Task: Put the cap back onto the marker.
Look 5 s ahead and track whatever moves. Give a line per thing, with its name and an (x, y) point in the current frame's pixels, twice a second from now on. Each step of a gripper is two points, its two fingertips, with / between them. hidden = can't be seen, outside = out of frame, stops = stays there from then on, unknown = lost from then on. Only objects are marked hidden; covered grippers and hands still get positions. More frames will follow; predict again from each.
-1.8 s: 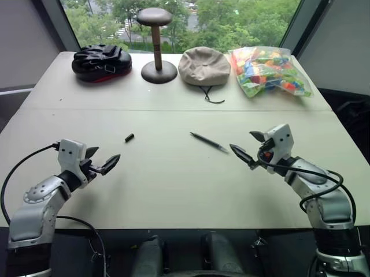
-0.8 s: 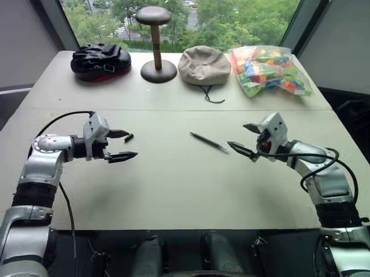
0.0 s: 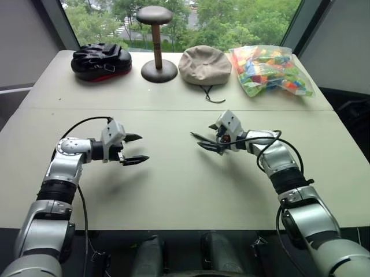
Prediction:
black marker pen: (209, 143) (209, 143) (204, 141) (198, 137) (199, 136) (204, 136) stops
small black marker cap: (129, 138) (129, 138) (129, 138) (129, 138) (129, 138) (129, 138) (149, 136) (167, 134) (179, 134) stops
left gripper: (143, 137)/(150, 158) (143, 137)/(151, 156) (136, 135)/(146, 152) (124, 134)/(137, 147) (123, 133)/(134, 142) (129, 136)/(132, 138) (149, 134)/(152, 138) (167, 132)/(170, 136) (179, 131)/(182, 135) stops
right gripper: (208, 126)/(197, 143) (204, 134)/(198, 142) (198, 135)/(196, 139) (192, 132)/(190, 136) (193, 131)/(190, 134) (198, 131)/(195, 134) (200, 132)/(198, 136) stops

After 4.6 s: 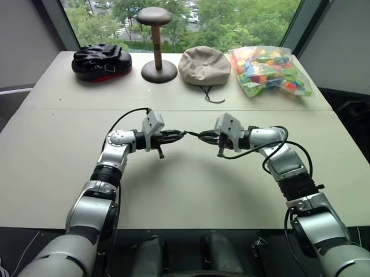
small black marker cap: (181, 134) (180, 135) (178, 136) (174, 139) (172, 142) (176, 141) (179, 139) (182, 140) (185, 140) (186, 139) (188, 137)
left gripper: (182, 132)/(184, 136) (180, 132)/(182, 136) (179, 133)/(181, 137) (176, 137)/(177, 141) (174, 140)/(175, 144) (178, 139)/(178, 142) (181, 137)/(182, 141) (184, 138)/(184, 142) (186, 139)/(186, 142) (187, 137)/(187, 141) (189, 134)/(189, 139)

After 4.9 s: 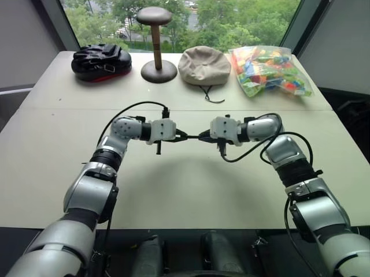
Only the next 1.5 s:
black marker pen: (204, 137) (210, 139) (235, 131) (261, 134)
small black marker cap: (187, 137) (192, 138) (219, 124) (252, 120)
left gripper: (188, 135)/(188, 138) (191, 131)/(191, 141) (173, 113)/(182, 126) (150, 115)/(167, 122)
right gripper: (198, 135)/(198, 139) (204, 136)/(203, 140) (229, 127)/(228, 130) (258, 127)/(255, 129)

